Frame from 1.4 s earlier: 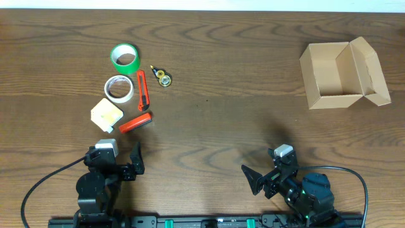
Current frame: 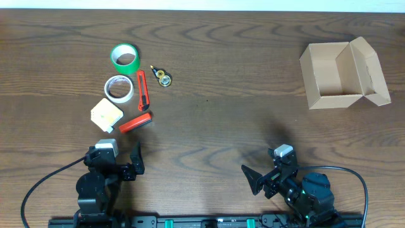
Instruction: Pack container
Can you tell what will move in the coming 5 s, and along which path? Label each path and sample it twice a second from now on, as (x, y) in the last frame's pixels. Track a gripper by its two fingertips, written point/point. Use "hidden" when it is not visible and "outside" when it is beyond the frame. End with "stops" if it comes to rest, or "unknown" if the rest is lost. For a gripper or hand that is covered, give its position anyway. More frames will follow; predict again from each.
open cardboard box: (344, 73) (344, 73) (344, 73) (344, 73) (344, 73) (344, 73) (344, 73) (344, 73) (337, 80) (271, 82) (247, 84)
right gripper: (242, 165)/(269, 149) (242, 164)/(269, 147) (242, 162)/(269, 146) (242, 161)/(270, 144) (255, 129)/(288, 124) (273, 112)/(298, 110) (292, 96)/(309, 96) (307, 83)/(316, 84) (301, 83)/(306, 84) (255, 109)/(258, 106) (243, 119)/(246, 114)

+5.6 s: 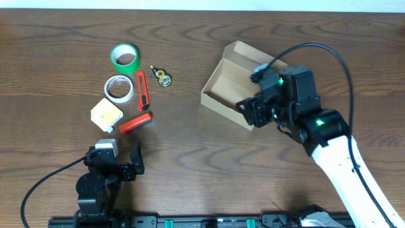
open cardboard box: (244, 85) (242, 85) (240, 85) (236, 88) (233, 88) stops
right gripper: (237, 106)/(254, 82) (246, 106)/(259, 92) (255, 106)/(263, 102) (261, 106)/(267, 106) (260, 104)/(270, 103) (261, 103)/(278, 102) (276, 139)/(307, 135) (284, 171)/(321, 167) (284, 175)/(322, 170) stops

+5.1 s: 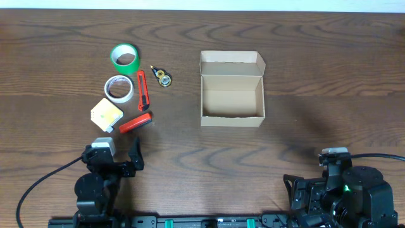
green tape roll: (125, 59) (125, 59) (125, 59) (125, 59) (125, 59) (125, 59) (125, 59) (125, 60) (137, 39) (189, 65) (206, 82)
left gripper: (137, 137)/(100, 139) (125, 118)/(88, 119) (130, 68)/(96, 66) (139, 55)/(109, 54) (143, 61)/(112, 58) (143, 62)/(112, 58) (140, 63)/(111, 60) (139, 63)/(111, 59) (153, 41)/(122, 34) (204, 69)/(175, 58) (221, 87)/(194, 73)

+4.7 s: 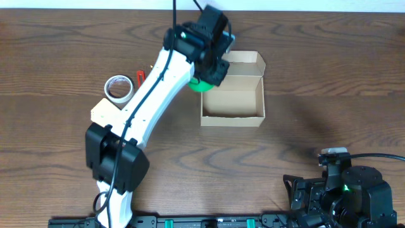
green tape roll: (202, 77) (209, 85) (215, 91) (218, 90) (220, 90) (215, 91) (214, 88) (216, 93) stops
left gripper: (217, 81)/(189, 69) (223, 90)/(197, 76) (228, 97)/(203, 82) (230, 98)/(206, 81) (232, 99)/(208, 81) (227, 99)/(204, 83) (226, 95)/(202, 80) (228, 99)/(199, 78) (212, 94)/(187, 78) (196, 88)/(176, 79) (196, 91)/(183, 86)

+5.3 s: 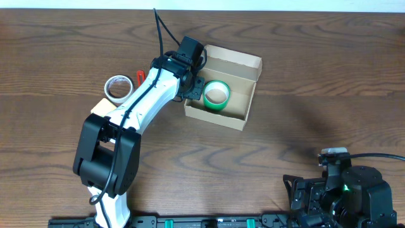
left gripper: (194, 92)/(189, 91) (194, 91)/(190, 91) (197, 86)/(181, 83) (217, 96)/(198, 85) (217, 99)/(200, 89) (213, 98)/(200, 91) (211, 96)/(201, 90) (191, 88)/(177, 83) (161, 81)/(143, 78) (130, 87)/(108, 86) (135, 92)/(106, 90)

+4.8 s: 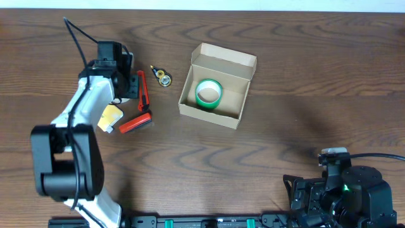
white tape roll: (119, 89) (119, 89) (118, 93) (120, 71) hidden hidden hidden hidden hidden (208, 89) (208, 89)
left gripper: (134, 91)/(106, 89) (137, 94)/(104, 91) (133, 95)/(104, 92) (136, 73)/(106, 69) (204, 87)/(178, 75) (221, 99)/(197, 84) (221, 99)/(197, 83) (222, 98)/(196, 80) (220, 92)/(193, 74) (198, 79)/(168, 66) (166, 65)/(134, 58)

